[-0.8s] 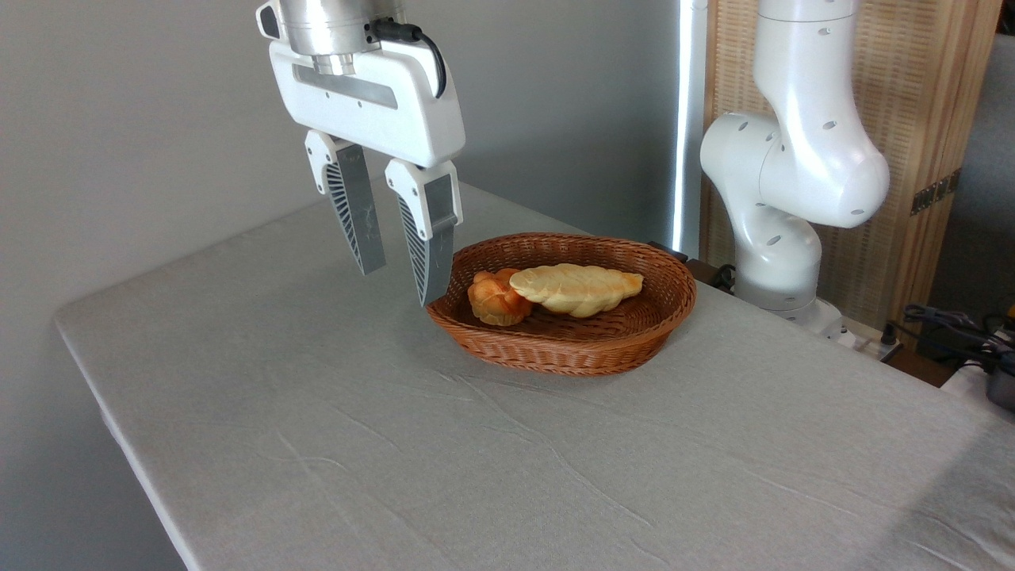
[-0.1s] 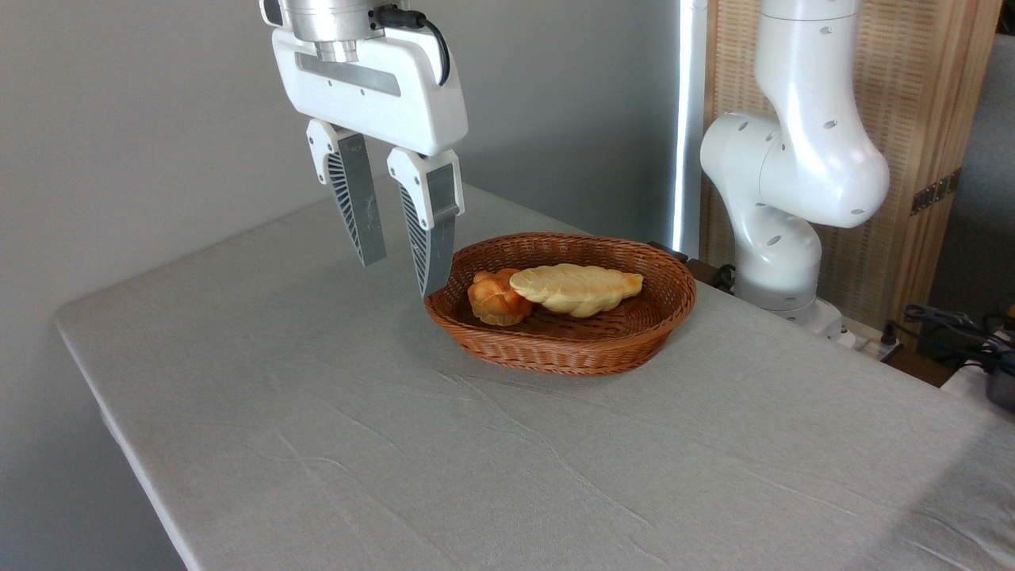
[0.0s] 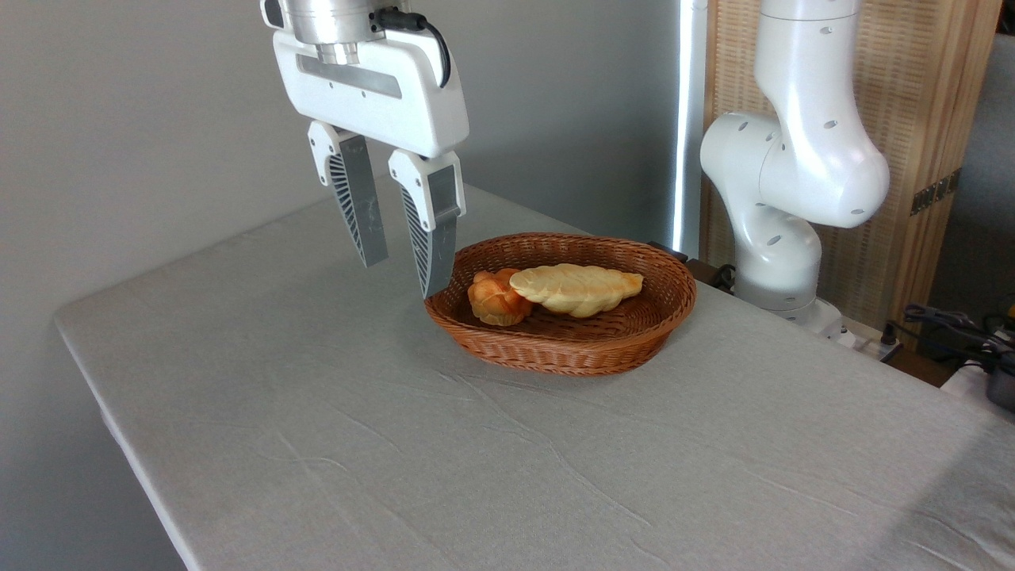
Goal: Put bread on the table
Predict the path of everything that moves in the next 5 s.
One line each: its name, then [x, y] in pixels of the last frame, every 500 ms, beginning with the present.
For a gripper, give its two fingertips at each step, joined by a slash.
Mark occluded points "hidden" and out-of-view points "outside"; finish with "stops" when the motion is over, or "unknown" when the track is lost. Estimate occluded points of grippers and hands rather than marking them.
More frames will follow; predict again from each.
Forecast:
long braided bread loaf: [576, 289] [576, 289] [576, 289] [576, 289] [576, 289] [576, 289] [576, 289] [574, 282] [570, 270] [530, 271] [435, 289]
robot gripper: [376, 263]/[436, 293] [466, 226]/[505, 260] [529, 237]/[546, 273] [553, 258]/[560, 294] [559, 269]/[564, 302] [562, 279]/[567, 306] [563, 284]/[568, 308] [560, 276]/[565, 297] [555, 260]/[561, 280] [514, 257]/[522, 277] [419, 275]/[432, 296]

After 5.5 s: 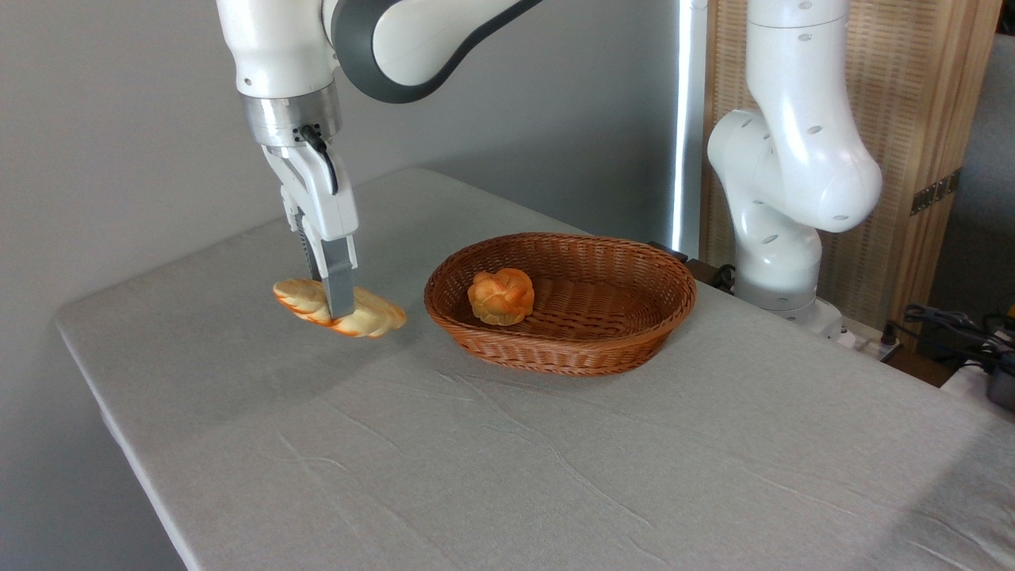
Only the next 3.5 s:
long braided bread loaf: [339, 308] [339, 362] [339, 415] [339, 458] stops
robot gripper: [323, 292]/[343, 314] [322, 290]/[344, 317] [320, 287]/[346, 321] [320, 279]/[353, 318] [332, 252]/[383, 293] [364, 253]/[418, 291] [382, 258]/[438, 294] [393, 260]/[450, 297]

